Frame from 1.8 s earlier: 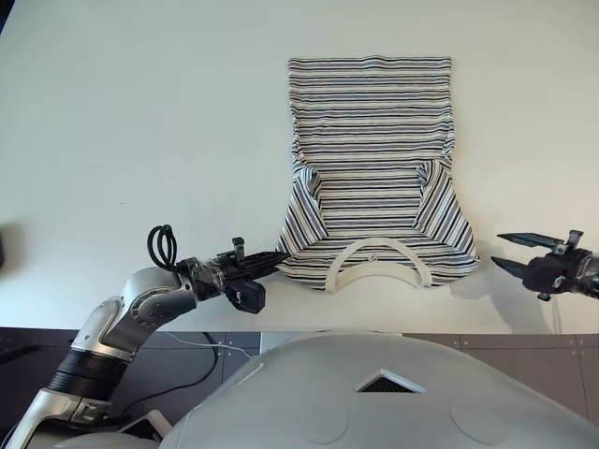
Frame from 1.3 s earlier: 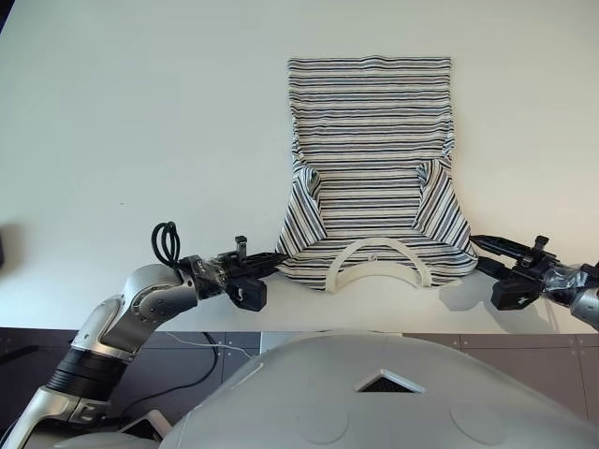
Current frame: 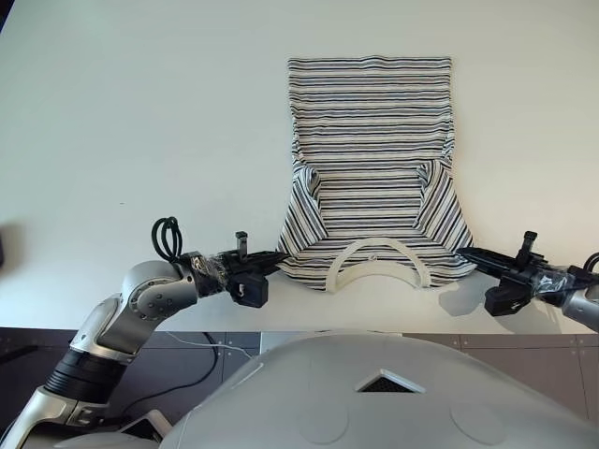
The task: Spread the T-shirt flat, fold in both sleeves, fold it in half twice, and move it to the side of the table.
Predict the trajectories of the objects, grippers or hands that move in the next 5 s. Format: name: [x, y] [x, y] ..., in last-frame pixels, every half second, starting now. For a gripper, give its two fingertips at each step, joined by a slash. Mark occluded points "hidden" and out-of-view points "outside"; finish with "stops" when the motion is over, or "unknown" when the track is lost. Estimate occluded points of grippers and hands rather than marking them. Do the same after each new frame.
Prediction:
striped T-shirt: [374, 175] [371, 200] [368, 211] [366, 170] [363, 167] [363, 164] [372, 167] [375, 182] [365, 193] [362, 186] [362, 186]
left gripper: [289, 254]/[286, 258] [268, 246]/[266, 255] [253, 212]/[252, 224] [266, 104]/[268, 115] [273, 118]/[280, 126] [252, 96]/[269, 105] [279, 140]/[287, 157] [311, 172]/[311, 196] [292, 109]/[298, 134] [279, 99]/[287, 130] [294, 158]/[298, 182]
right gripper: [456, 250]/[460, 256] [488, 251]/[494, 259] [509, 225]/[515, 236] [480, 121]/[477, 134] [455, 110]/[446, 120] [474, 61]/[446, 87] [452, 80]/[439, 116] [409, 150]/[419, 191] [404, 182]/[406, 227] [436, 156]/[424, 206] [440, 171]/[430, 217]

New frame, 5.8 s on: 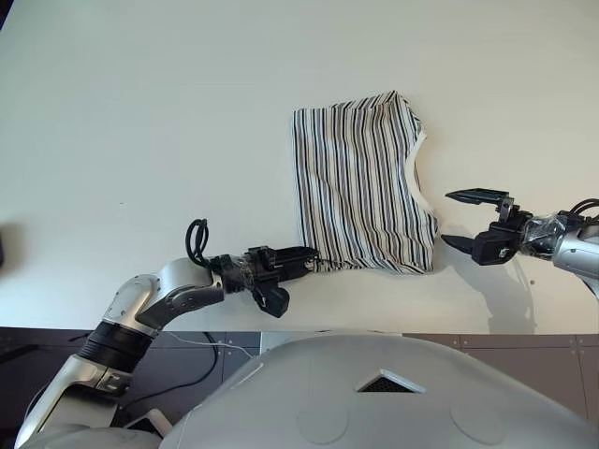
striped T-shirt: [362, 186] [360, 185] [358, 185] [358, 185] [358, 184] [356, 184] [356, 210] [363, 191] [358, 184] [354, 183] [410, 172]
left gripper: [319, 252]/[316, 265] [315, 244]/[312, 255] [311, 237]/[309, 245] [307, 239]/[305, 246] [307, 235]/[305, 241] [303, 244]/[301, 250] [316, 263]/[313, 271] [297, 193]/[296, 203] [293, 163]/[295, 172] [286, 149]/[294, 157] [275, 119]/[287, 129]
right gripper: [445, 195]/[440, 236] [435, 210]/[433, 244] [426, 226]/[426, 252] [409, 239]/[412, 260] [399, 256]/[404, 267] [401, 261]/[405, 268] [436, 247]/[436, 256] [428, 144]/[426, 155] [400, 124]/[397, 134] [368, 116]/[365, 129] [400, 148]/[395, 163]

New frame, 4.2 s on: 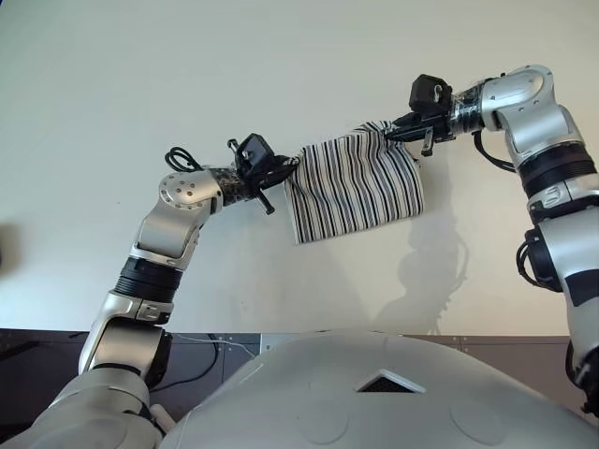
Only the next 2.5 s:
striped T-shirt: [355, 183] [354, 182] [466, 161] [583, 144] [597, 158] [597, 158]
left gripper: [294, 158]/[298, 165] [281, 142]/[292, 152] [265, 96]/[279, 106] [247, 48]/[264, 58] [253, 57]/[273, 65] [252, 109]/[270, 110]
right gripper: [387, 126]/[385, 136] [356, 109]/[352, 125] [461, 145]/[454, 158] [588, 120]/[577, 129] [568, 57]/[565, 62] [443, 104]/[428, 104]

